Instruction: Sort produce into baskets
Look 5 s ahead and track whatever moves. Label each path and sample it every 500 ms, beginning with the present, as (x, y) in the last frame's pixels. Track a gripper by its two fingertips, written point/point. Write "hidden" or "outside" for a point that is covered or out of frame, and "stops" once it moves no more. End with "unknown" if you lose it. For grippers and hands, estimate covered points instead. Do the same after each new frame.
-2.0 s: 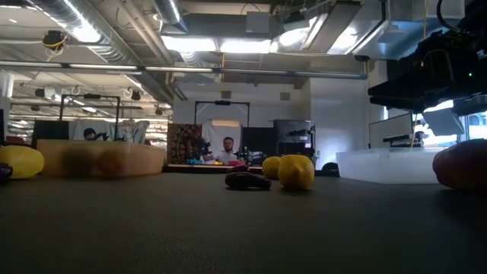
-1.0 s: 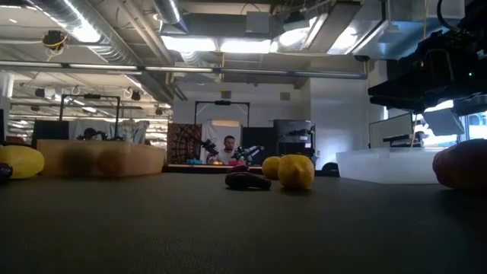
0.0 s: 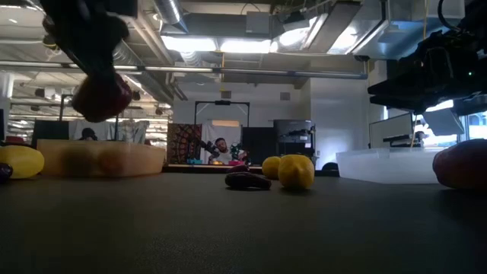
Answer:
dark red pomegranate: (102, 97) (107, 109) (109, 130) (105, 140) (103, 143) (101, 145) (96, 150) (91, 158) stops
left gripper: (96, 93)/(116, 93) (99, 96)/(122, 101) (102, 119)/(125, 125) (96, 127)/(121, 136) (95, 129)/(120, 140) (95, 131)/(119, 143) (94, 132)/(119, 144) (108, 124)/(133, 137) (148, 111)/(174, 113) (153, 109)/(180, 110) (153, 109)/(180, 110)
right gripper: (368, 90)/(370, 100) (365, 90)/(371, 99) (365, 92)/(371, 101) (365, 92)/(371, 101) (365, 92)/(371, 101) (365, 92)/(371, 101) (366, 90)/(372, 99) (375, 71)/(375, 84) (395, 14)/(384, 41) (413, 58)/(403, 65) (448, 122)/(437, 105)

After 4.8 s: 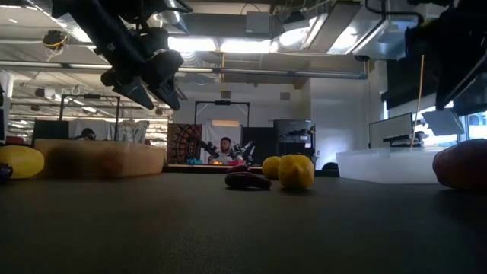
red and yellow pomegranate: (467, 164) (467, 164) (466, 164) (451, 154) (392, 118) (328, 73) (291, 43) (261, 56) (223, 133) (172, 159) (110, 157)
yellow lemon: (296, 172) (296, 172) (296, 172) (296, 172) (296, 172) (296, 172) (296, 172) (316, 172) (418, 170) (458, 172) (458, 174)
small dark purple eggplant: (247, 180) (247, 180) (247, 180) (247, 180) (247, 180) (247, 180) (247, 180) (219, 182) (80, 192) hidden hidden
left gripper: (153, 109)/(180, 110) (153, 109)/(180, 110) (153, 109)/(180, 110) (153, 109)/(180, 110) (170, 104)/(193, 96) (201, 80)/(219, 62) (228, 59)/(247, 34) (249, 56)/(269, 26) (253, 65)/(270, 38) (217, 99)/(238, 74) (166, 120)/(191, 98)
right gripper: (439, 109)/(428, 88) (460, 141)/(450, 131) (468, 157)/(451, 148) (458, 156)/(440, 148) (399, 113)/(395, 112) (334, 60)/(342, 66) (292, 26)/(306, 37) (272, 15)/(284, 31) (271, 20)/(275, 36) (290, 60)/(293, 69) (308, 94)/(311, 97)

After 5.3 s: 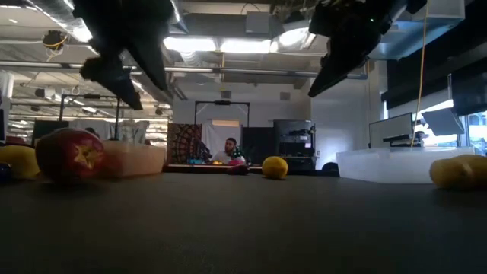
red and yellow pomegranate: (70, 156) (117, 157) (144, 158) (150, 158) (145, 158) (140, 158) (137, 158) (137, 158) (129, 157) (136, 157) (146, 158)
left gripper: (142, 110)/(166, 91) (106, 115)/(124, 110) (117, 133)/(146, 121) (135, 151)/(164, 135) (145, 163)/(166, 148) (157, 163)/(163, 152) (161, 162)/(165, 155) (162, 162)/(167, 158) (154, 151)/(160, 148) (151, 140)/(159, 137) (148, 133)/(160, 130)

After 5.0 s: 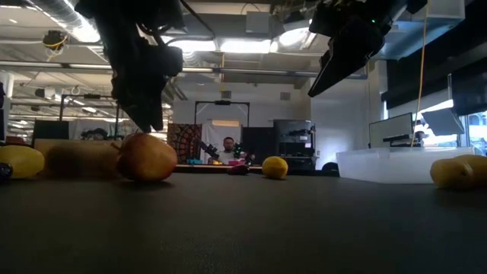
red and yellow pomegranate: (146, 158) (145, 158) (144, 150) (140, 117) (139, 91) (122, 104) (117, 132) (113, 142) (111, 151) (110, 156) (110, 156)
left gripper: (148, 133)/(160, 130) (154, 158)/(146, 151) (153, 150)/(144, 144) (151, 113)/(132, 111) (151, 88)/(124, 88) (139, 104)/(110, 98) (132, 134)/(109, 126) (129, 143)/(107, 133) (133, 133)/(109, 124) (143, 112)/(122, 111) (155, 87)/(139, 100)

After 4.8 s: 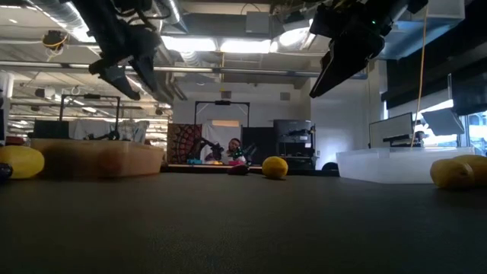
yellow lemon: (17, 162) (17, 162) (17, 162) (17, 162) (17, 162) (23, 163) (73, 147) (135, 127) (209, 92) (250, 46) (276, 34)
left gripper: (154, 91)/(139, 100) (156, 80)/(139, 100) (102, 111)/(71, 113) (55, 142)/(25, 123) (38, 171)/(9, 150) (28, 181)/(15, 162) (77, 163)/(67, 147) (140, 139)/(129, 126) (220, 98)/(202, 91) (266, 43)/(243, 53) (295, 30)/(266, 44)
right gripper: (310, 95)/(313, 98) (310, 95)/(313, 98) (306, 92)/(309, 95) (304, 91)/(308, 94) (304, 91)/(308, 94) (304, 91)/(308, 94) (314, 81)/(312, 92) (326, 70)/(317, 89) (336, 48)/(317, 81) (314, 11)/(299, 50) (293, 2)/(282, 42)

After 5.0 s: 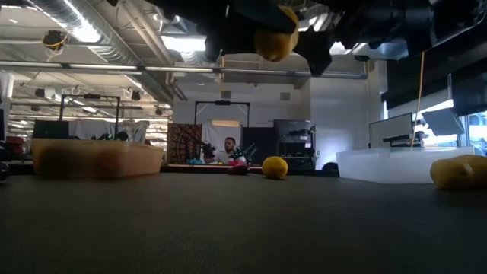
yellow lemon: (276, 34) (278, 34) (291, 39) (329, 76) (358, 112) (376, 143) (388, 161) (383, 168) (375, 168) stops
left gripper: (295, 30)/(266, 44) (297, 26)/(269, 45) (299, 28)/(274, 54) (294, 36)/(273, 64) (293, 38)/(273, 66) stops
right gripper: (293, 2)/(282, 42) (281, 6)/(283, 35) (292, 16)/(296, 37) (324, 60)/(332, 69) (348, 103)/(358, 105) (363, 139)/(376, 136) (376, 156)/(391, 155) (368, 153)/(389, 154) (330, 125)/(343, 131) (294, 129)/(307, 137) (276, 152)/(291, 157)

